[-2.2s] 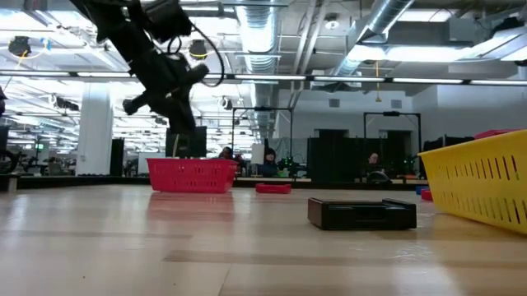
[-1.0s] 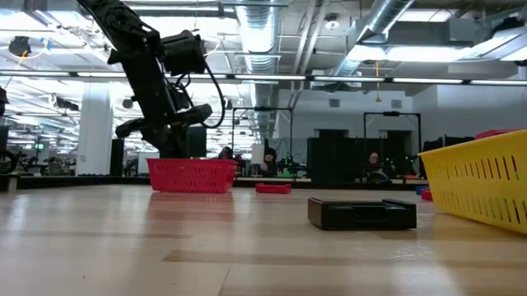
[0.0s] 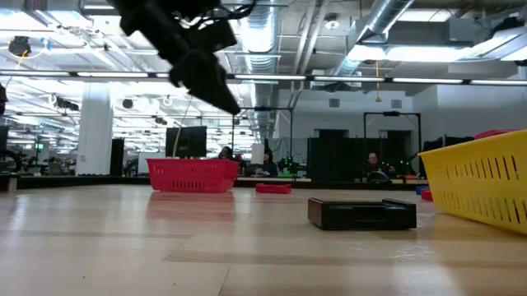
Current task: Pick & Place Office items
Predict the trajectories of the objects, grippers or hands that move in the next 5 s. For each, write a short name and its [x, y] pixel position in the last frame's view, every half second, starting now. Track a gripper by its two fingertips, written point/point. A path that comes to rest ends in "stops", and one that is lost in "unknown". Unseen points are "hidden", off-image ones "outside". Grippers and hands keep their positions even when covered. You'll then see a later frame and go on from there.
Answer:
robot's left gripper: [239, 111]/[236, 113] [280, 136]/[274, 143] [279, 169]/[271, 174] [278, 177]/[270, 181] [276, 167]/[274, 164] [278, 183]/[277, 182] [290, 185]/[287, 182] [303, 158]/[308, 154] [294, 159]/[307, 145] [297, 163]/[309, 152] [286, 136]/[294, 132]

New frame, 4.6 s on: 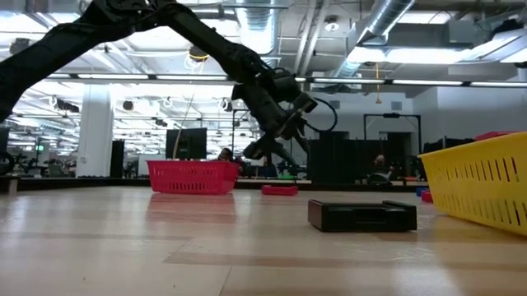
robot's left gripper: [296, 162]/[307, 153] [279, 140]/[289, 132] [235, 153]/[249, 146] [291, 144]/[300, 136] [292, 148]/[302, 150] [295, 178]/[314, 178] [302, 175]/[322, 171] [299, 181]/[320, 174] [299, 182]/[321, 176] [284, 173]/[294, 172] [297, 167]/[307, 164]

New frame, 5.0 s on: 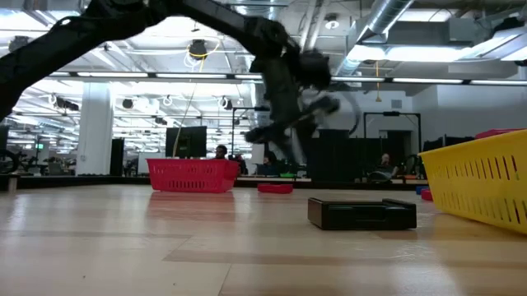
small red plastic tray: [275, 188] [275, 188] [275, 188] [275, 188] [275, 188] [275, 188] [275, 188] [272, 188] [272, 188] [272, 188] [244, 173]
robot's left gripper: [297, 167]/[307, 164] [253, 37]/[260, 29] [176, 22]/[183, 12] [178, 5]/outside outside outside outside outside outside outside outside
robot's right gripper: outside outside outside [284, 89]/[306, 100] [273, 173]/[291, 177] [276, 172]/[291, 172] [275, 172]/[290, 172] [280, 201]/[295, 197] [272, 198]/[285, 196] [274, 200]/[284, 199] [266, 181]/[276, 184]

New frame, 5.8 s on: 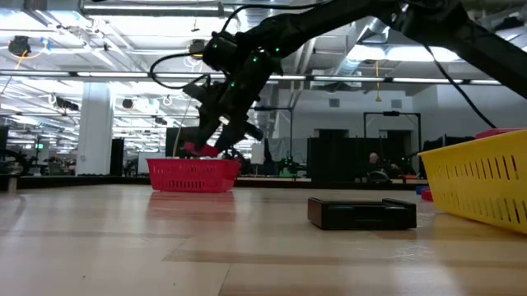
small blue plastic tray: [430, 191] [430, 191] [430, 191] [430, 191] [430, 190] [431, 189] hidden hidden [409, 179] [320, 136] [235, 110]
robot's right gripper: [197, 145]/[210, 152] [198, 127]/[214, 136] [284, 112]/[299, 113] [371, 124]/[385, 124] [423, 167]/[437, 164] [427, 188]/[440, 185] [425, 191]/[438, 187] [426, 194]/[437, 190] [414, 193]/[422, 194] [303, 116]/[311, 127] [219, 97]/[227, 111]

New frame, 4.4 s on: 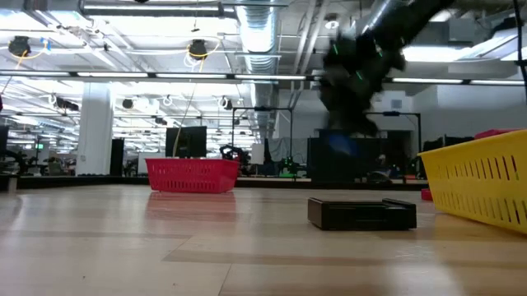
small blue plastic tray: [339, 144] [240, 103] [214, 137] [217, 139] [208, 149] hidden hidden hidden hidden hidden hidden
small red plastic tray: [440, 196] [440, 196] [440, 196] [440, 196] [440, 196] [440, 196] [440, 196] [440, 196] [440, 196] [440, 196] [408, 173]
robot's right gripper: [329, 143]/[337, 151] [233, 94]/[241, 107] [200, 124]/[210, 136] [204, 127]/[214, 138] [202, 126]/[213, 138] [221, 123]/[236, 137] [319, 136]/[330, 140] [425, 159]/[436, 162] [450, 184]/[455, 184] [445, 202]/[450, 200] [443, 203]/[449, 201]

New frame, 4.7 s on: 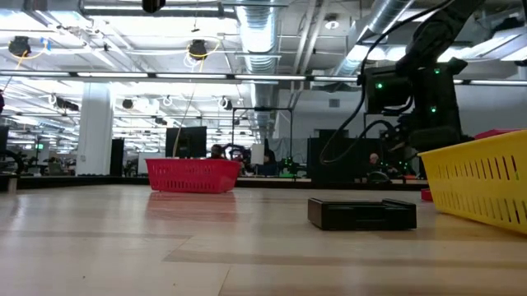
small red plastic tray: [440, 196] [386, 159] [333, 122] [285, 107] [245, 126] [206, 146] hidden hidden hidden hidden hidden
robot's left gripper: outside outside outside outside outside outside outside outside outside outside [113, 2]/outside
robot's right gripper: [444, 203]/[449, 201] [444, 203]/[449, 201] [410, 185]/[415, 186] [254, 83]/[261, 92] [204, 126]/[213, 135] [200, 139]/[211, 149] [209, 121]/[225, 135] [253, 76]/[261, 91] [318, 70]/[321, 90] [343, 95]/[332, 114] [359, 143]/[336, 158]

